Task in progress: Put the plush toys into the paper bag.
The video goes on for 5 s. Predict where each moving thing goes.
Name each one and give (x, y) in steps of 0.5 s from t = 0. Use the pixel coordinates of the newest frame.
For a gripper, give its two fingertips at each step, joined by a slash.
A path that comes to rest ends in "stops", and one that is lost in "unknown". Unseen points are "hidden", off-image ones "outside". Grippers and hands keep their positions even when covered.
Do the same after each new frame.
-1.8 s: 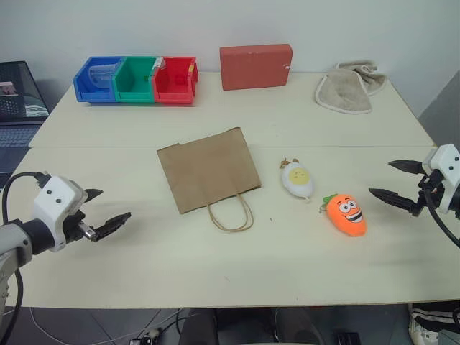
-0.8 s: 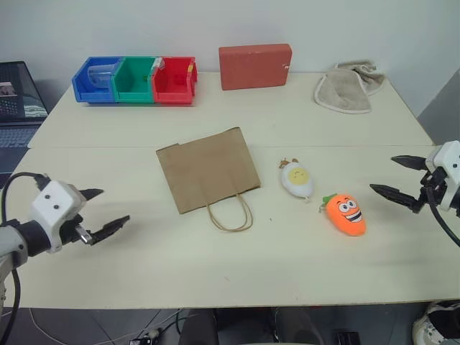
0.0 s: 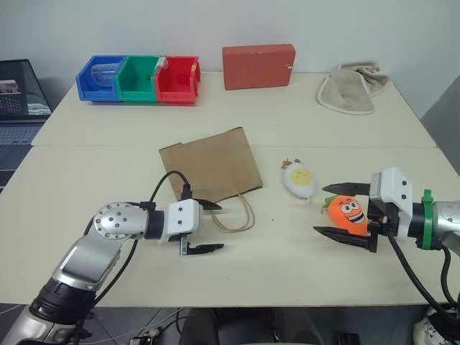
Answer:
brown paper bag: (210, 172) (210, 172) (212, 170) (215, 168) (218, 165) (214, 157) (214, 155) (219, 154) stops
left gripper: (222, 208)/(224, 245) (230, 217)/(230, 228) (229, 201)/(230, 204) (230, 182)/(230, 185) (233, 163)/(233, 166) (218, 112)/(218, 115) (219, 110)/(219, 113) (228, 127)/(228, 130) (234, 140)/(234, 143) stops
right gripper: (322, 188)/(313, 228) (317, 195)/(308, 233) (284, 197)/(280, 215) (249, 190)/(249, 193) (223, 178)/(223, 181) (225, 179)/(225, 182) (227, 178)/(227, 181) (229, 168)/(229, 173) (290, 168)/(282, 196) (302, 182)/(298, 196) (300, 179)/(297, 187)

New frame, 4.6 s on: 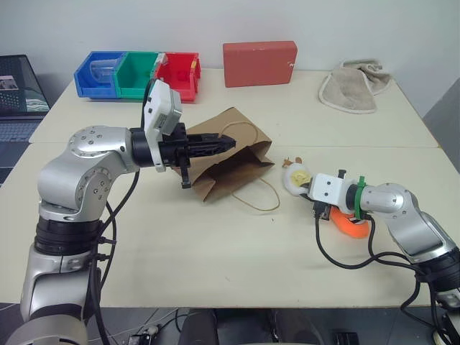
white egg plush toy: (298, 178) (287, 176) (239, 163) (213, 162) (215, 165) (215, 167) (216, 167) (215, 167) (212, 166) stops
orange carrot plush toy: (346, 214) (346, 214) (346, 214) (346, 214) (346, 214) (348, 215) (347, 214) (335, 206) (284, 187) (244, 165) (236, 155)
left gripper: (236, 142)/(236, 144) (234, 139)/(234, 142) (236, 134)/(236, 137) (236, 131)/(236, 134) (240, 136)/(240, 139) (241, 141)/(241, 144) (240, 143)/(240, 146) (237, 140)/(237, 143) (234, 133)/(234, 136) stops
right gripper: (301, 185)/(299, 194) (299, 177)/(297, 186) (251, 162)/(248, 169) (220, 157)/(217, 163) (247, 142)/(236, 178) (327, 190)/(321, 230) (359, 213)/(358, 235) (349, 208)/(350, 215) (301, 188)/(301, 195) (260, 163)/(257, 176) (253, 147)/(245, 175)

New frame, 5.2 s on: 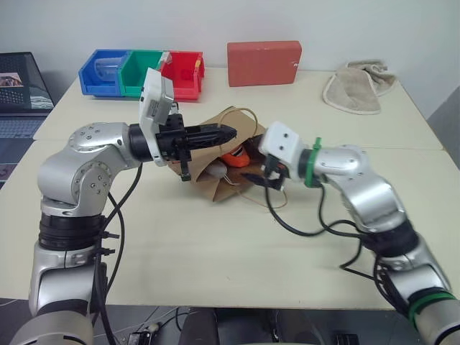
brown paper bag: (222, 153) (219, 155) (221, 154) (236, 153) (253, 155) (255, 160) (255, 160) (255, 160) (256, 161) (259, 162) (262, 162)
white egg plush toy: (212, 165) (211, 167) (212, 167) (223, 170) (242, 173) (243, 172) (243, 172) (243, 172) (243, 172) hidden hidden
orange carrot plush toy: (232, 151) (229, 152) (231, 152) (249, 158) (272, 163) (275, 162) hidden hidden hidden hidden hidden
left gripper: (236, 132)/(236, 134) (236, 131)/(236, 134) (234, 130)/(234, 133) (228, 115)/(228, 118) (235, 97)/(235, 101) (222, 100)/(227, 111) (191, 122)/(205, 146) (199, 145)/(210, 172) (219, 152)/(228, 176) (228, 158)/(235, 173) (237, 164)/(242, 169)
right gripper: (250, 141)/(241, 175) (286, 178)/(270, 202) (274, 185)/(267, 193) (289, 177)/(289, 180) (312, 154)/(312, 157) (322, 120)/(314, 132) (335, 115)/(322, 145) (324, 154)/(320, 194) (317, 161)/(314, 206) (315, 157)/(309, 201) (312, 152)/(303, 197)

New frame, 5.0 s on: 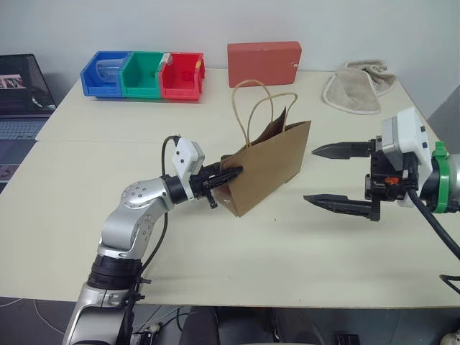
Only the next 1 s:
brown paper bag: (262, 162) (271, 167) (287, 192)
left gripper: (237, 164)/(242, 169) (241, 162)/(243, 165) (254, 178)/(257, 180)
right gripper: (312, 152)/(303, 197) (328, 155)/(316, 198) (367, 167)/(349, 212)

